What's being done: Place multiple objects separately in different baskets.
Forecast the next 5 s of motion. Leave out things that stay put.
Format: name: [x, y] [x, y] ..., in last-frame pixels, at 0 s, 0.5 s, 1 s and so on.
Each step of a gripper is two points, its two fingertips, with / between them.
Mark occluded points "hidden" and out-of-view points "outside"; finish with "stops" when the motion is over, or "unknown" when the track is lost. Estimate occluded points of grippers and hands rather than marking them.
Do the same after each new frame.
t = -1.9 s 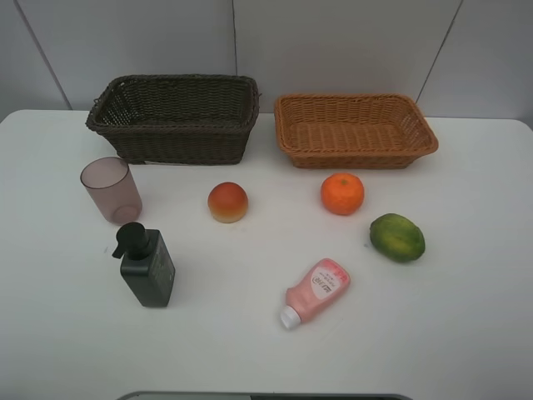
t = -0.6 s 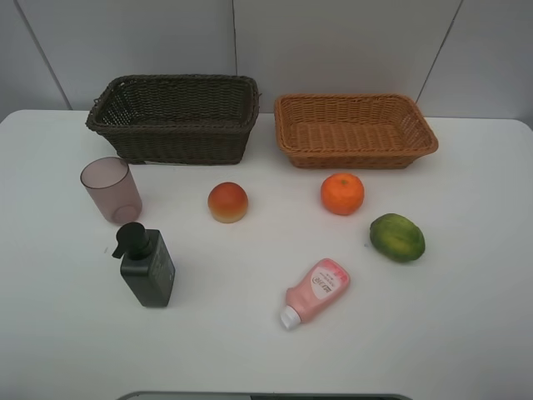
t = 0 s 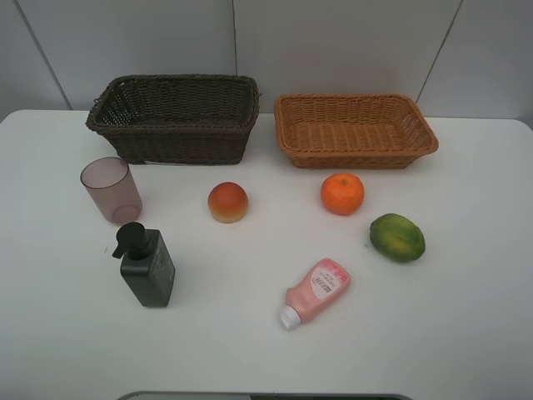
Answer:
black robot gripper: outside outside outside [463, 176]/[521, 170] [398, 223]/[462, 218] [391, 235]/[452, 225] [383, 240]/[440, 226] [374, 246]/[430, 229] [369, 255]/[424, 235] [373, 254]/[421, 234] [375, 252]/[420, 233]

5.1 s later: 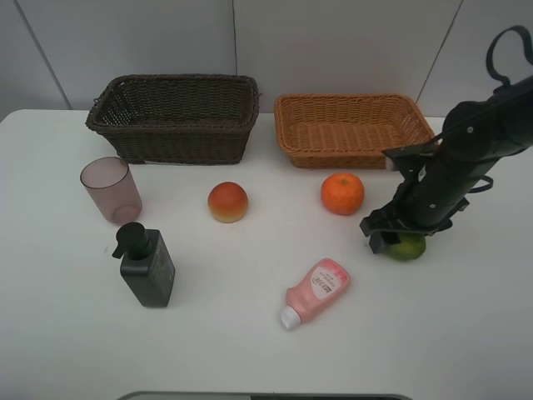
green mango: [401, 238] [405, 231] [400, 188] [383, 125] [372, 108] [365, 121] [361, 129] stops
black robot gripper: [375, 252]/[420, 233] [378, 246]/[427, 227] [373, 201]/[424, 187] [358, 138]/[404, 127] [350, 119]/[392, 112] [344, 129]/[383, 124] [340, 138]/[381, 133] [336, 133]/[385, 129] [334, 128]/[390, 124] [326, 157]/[386, 153] [319, 191]/[380, 186]

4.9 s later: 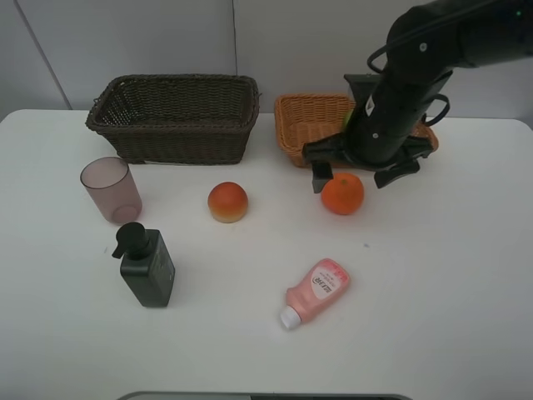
orange: [342, 193] [342, 193] [342, 193] [342, 193] [342, 193] [342, 193] [342, 193] [342, 193] [347, 192] [362, 174] [350, 134]
black robot gripper: [318, 192]/[380, 187] [321, 188]/[382, 185] [319, 181]/[377, 182] [314, 190]/[370, 192] [315, 192]/[369, 195] [315, 195]/[368, 198] [319, 198]/[366, 198] [319, 198]/[366, 198] [323, 196]/[370, 196] [334, 182]/[388, 175] [322, 144]/[376, 135]

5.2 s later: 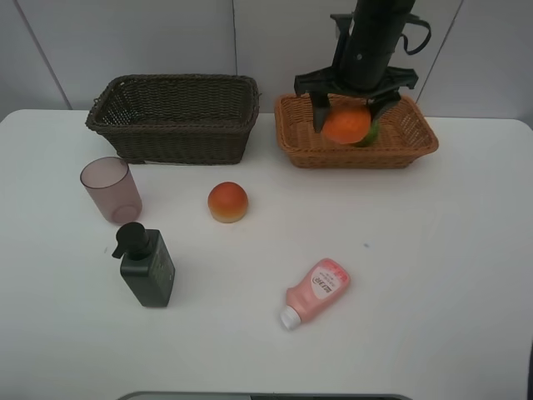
orange: [346, 122] [330, 111] [326, 115] [322, 121] [318, 131] stops
black robot gripper: [318, 132]/[372, 122] [305, 121]/[353, 115] [301, 122]/[348, 116] [301, 128]/[345, 122] [297, 126]/[341, 121] [297, 120]/[342, 116] [297, 106]/[348, 102] [284, 118]/[337, 109] [272, 137]/[328, 125] [234, 151]/[293, 139] [210, 177]/[269, 171]

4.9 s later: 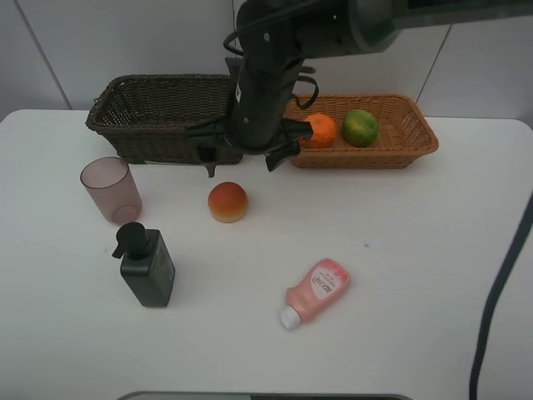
red-yellow peach: [228, 202] [228, 202] [228, 202] [229, 202] [231, 202] [235, 202] [235, 202] [250, 189] [300, 151] [359, 115] [397, 105]
black robot gripper: [211, 177]/[271, 170] [203, 182]/[261, 179] [200, 189]/[256, 187] [205, 206]/[258, 202] [208, 209]/[255, 205] [214, 209]/[254, 205] [214, 209]/[254, 204] [229, 197]/[269, 190] [278, 162]/[321, 151] [337, 124]/[381, 115] [376, 110]/[417, 107]

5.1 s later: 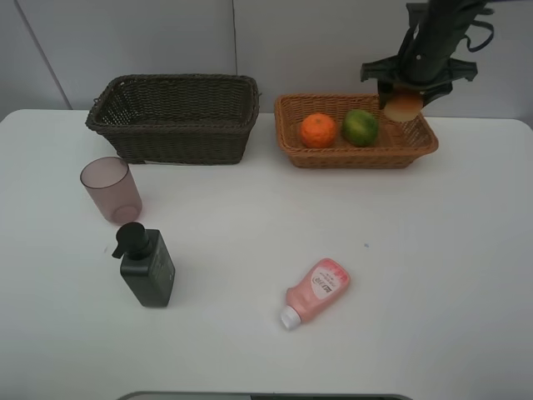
red-yellow peach: [403, 103] [399, 122] [398, 130] [402, 137] hidden hidden hidden hidden hidden hidden hidden
black robot gripper: [382, 108]/[423, 106] [380, 122]/[419, 124] [374, 122]/[419, 125] [369, 115]/[422, 119] [346, 163]/[407, 174] [318, 224]/[387, 243] [293, 265]/[366, 294] [282, 271]/[349, 309] [284, 263]/[348, 306] [286, 255]/[344, 302] [286, 250]/[342, 299]

